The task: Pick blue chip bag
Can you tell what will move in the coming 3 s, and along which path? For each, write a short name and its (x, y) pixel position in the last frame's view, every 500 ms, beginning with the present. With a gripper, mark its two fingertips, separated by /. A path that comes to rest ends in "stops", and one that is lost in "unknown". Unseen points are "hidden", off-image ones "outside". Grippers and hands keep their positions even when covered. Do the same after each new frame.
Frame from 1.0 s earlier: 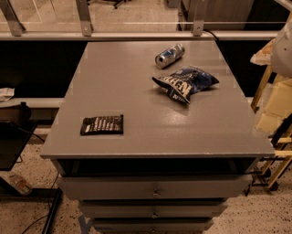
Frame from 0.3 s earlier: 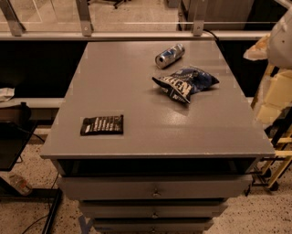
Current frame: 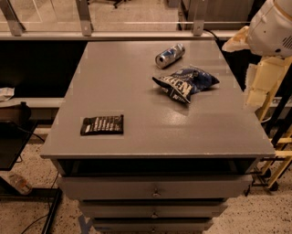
robot gripper: (223, 48)/(250, 109) (201, 47)/(236, 103) (179, 52)/(215, 104) (170, 57)/(207, 104) (169, 52)/(207, 95) (177, 59)/(201, 88) (187, 73)/(195, 82)

